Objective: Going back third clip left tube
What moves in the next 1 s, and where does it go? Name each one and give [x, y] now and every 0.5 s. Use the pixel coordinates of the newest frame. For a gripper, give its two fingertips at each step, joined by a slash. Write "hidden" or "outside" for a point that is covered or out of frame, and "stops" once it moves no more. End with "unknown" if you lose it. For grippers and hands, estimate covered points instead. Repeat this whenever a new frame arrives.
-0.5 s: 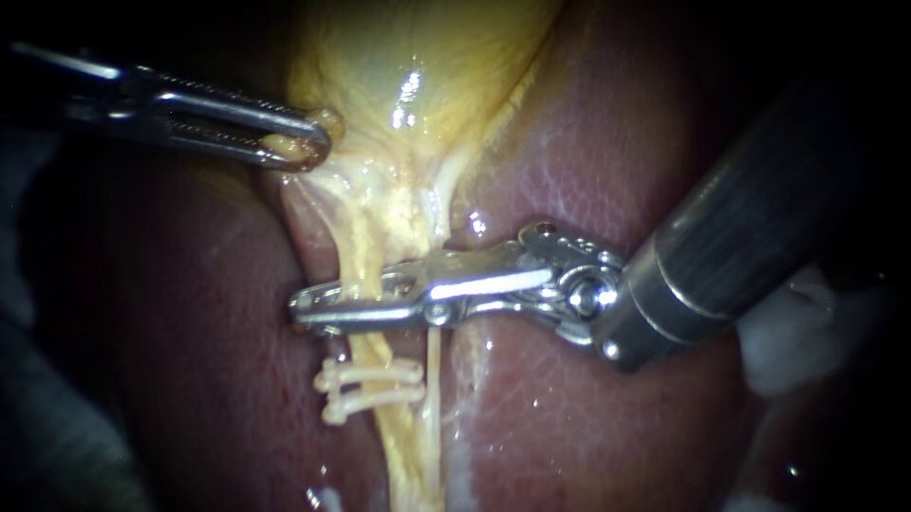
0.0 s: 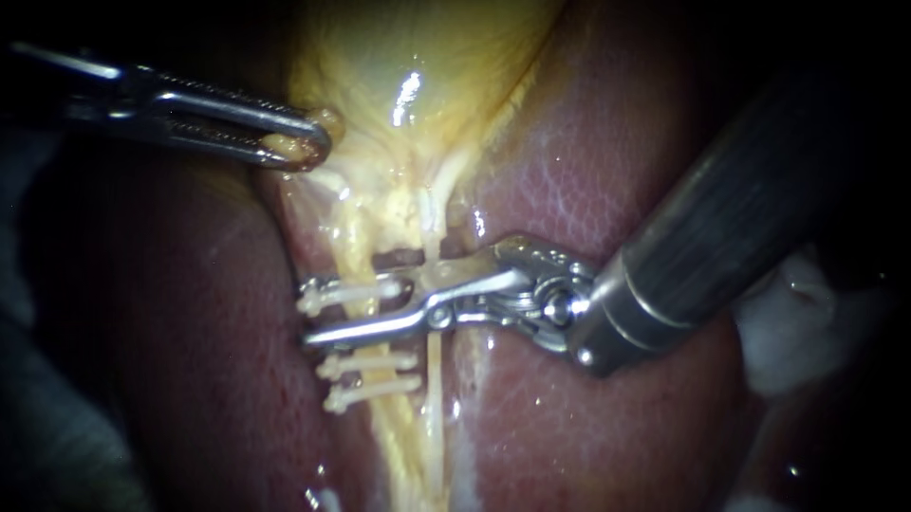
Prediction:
right gripper: [302, 286]/[306, 338] [376, 283]/[360, 351] [488, 247]/[491, 338]

